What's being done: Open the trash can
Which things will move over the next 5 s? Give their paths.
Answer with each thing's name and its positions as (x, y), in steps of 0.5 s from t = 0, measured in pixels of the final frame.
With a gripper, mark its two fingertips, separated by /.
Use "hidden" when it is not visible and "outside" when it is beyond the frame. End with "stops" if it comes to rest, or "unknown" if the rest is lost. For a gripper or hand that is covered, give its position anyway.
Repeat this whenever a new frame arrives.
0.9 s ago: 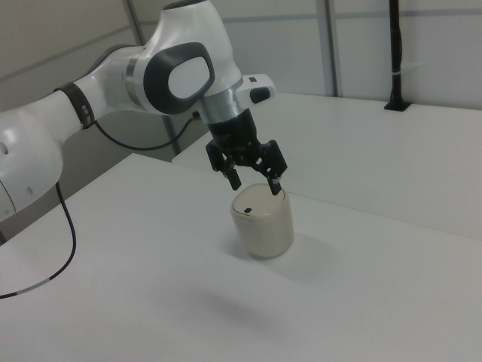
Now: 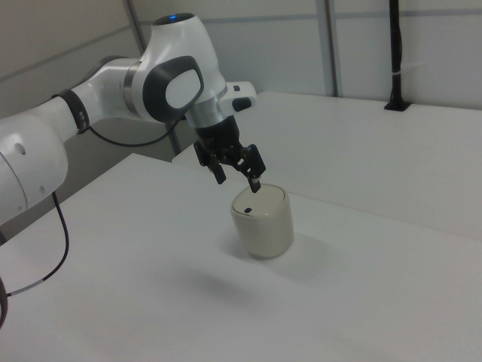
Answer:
cream trash can lid: (259, 200) (259, 200) (259, 200) (260, 194) (263, 183) (265, 173) stops
gripper: (257, 190)/(225, 183) (259, 202)/(235, 195) (249, 205)/(241, 203) (254, 209)/(253, 209) (254, 203)/(253, 203) (238, 186)/(236, 185) (241, 191)/(219, 187) (251, 191)/(217, 185) stops

